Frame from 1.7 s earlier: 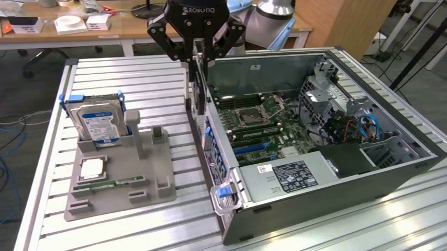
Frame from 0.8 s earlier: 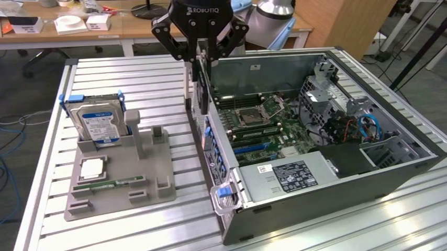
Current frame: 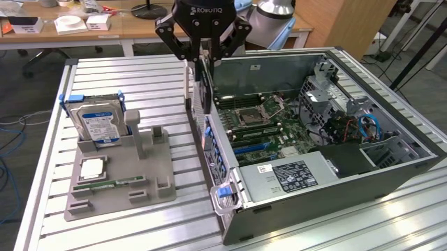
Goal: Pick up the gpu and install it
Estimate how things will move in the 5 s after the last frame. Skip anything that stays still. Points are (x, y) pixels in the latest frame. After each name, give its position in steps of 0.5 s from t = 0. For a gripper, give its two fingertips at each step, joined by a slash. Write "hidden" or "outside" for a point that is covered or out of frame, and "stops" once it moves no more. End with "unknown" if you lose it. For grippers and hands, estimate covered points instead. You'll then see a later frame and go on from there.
graphics card: (205, 83) (207, 83) (209, 83) (210, 82) (212, 82) (214, 82) (215, 82) (217, 82) (219, 82) stops
gripper: (209, 79)/(199, 80) (210, 79)/(200, 80) (211, 79)/(202, 80) (213, 79)/(204, 80) (215, 79)/(205, 80) (217, 79)/(207, 79) (218, 79)/(209, 79) (220, 78)/(210, 79) (221, 78)/(212, 79) stops

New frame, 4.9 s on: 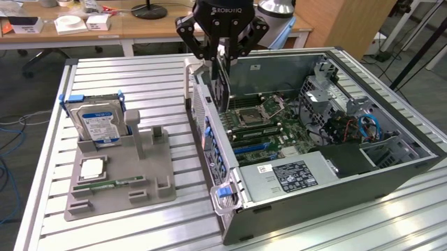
graphics card: (221, 82) (223, 81) (225, 81) (226, 81) (227, 81) (228, 80) (229, 80) (230, 80) (231, 80) (233, 80) (235, 79)
gripper: (224, 78)/(214, 79) (225, 78)/(215, 79) (226, 78)/(217, 79) (227, 78)/(218, 78) (228, 78)/(219, 78) (229, 78)/(220, 78) (230, 77)/(221, 78) (231, 77)/(222, 78) (232, 77)/(223, 78) stops

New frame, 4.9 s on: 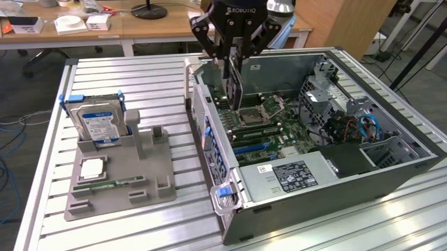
graphics card: (234, 79) (239, 79) (243, 79) (248, 78) (251, 78) (253, 77) (256, 77) (259, 77) (261, 77) (263, 77) (264, 76)
gripper: (235, 77)/(225, 78) (236, 77)/(227, 78) (239, 77)/(230, 77) (249, 76)/(240, 76) (252, 75)/(243, 76) (255, 75)/(246, 76) (257, 75)/(248, 76) (259, 75)/(250, 75) (261, 75)/(253, 75) (263, 74)/(255, 75) (265, 74)/(257, 75)

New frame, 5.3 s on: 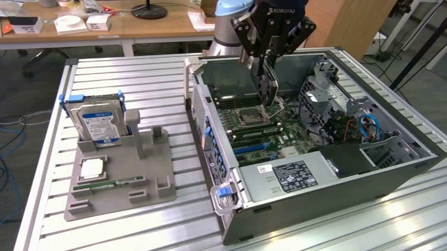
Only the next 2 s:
graphics card: (265, 76) (268, 76) (271, 75) (274, 75) (277, 75)
gripper: (267, 74)/(258, 75) (269, 74)/(261, 74) (273, 74)/(264, 74) (275, 73)/(267, 74) (278, 73)/(270, 74)

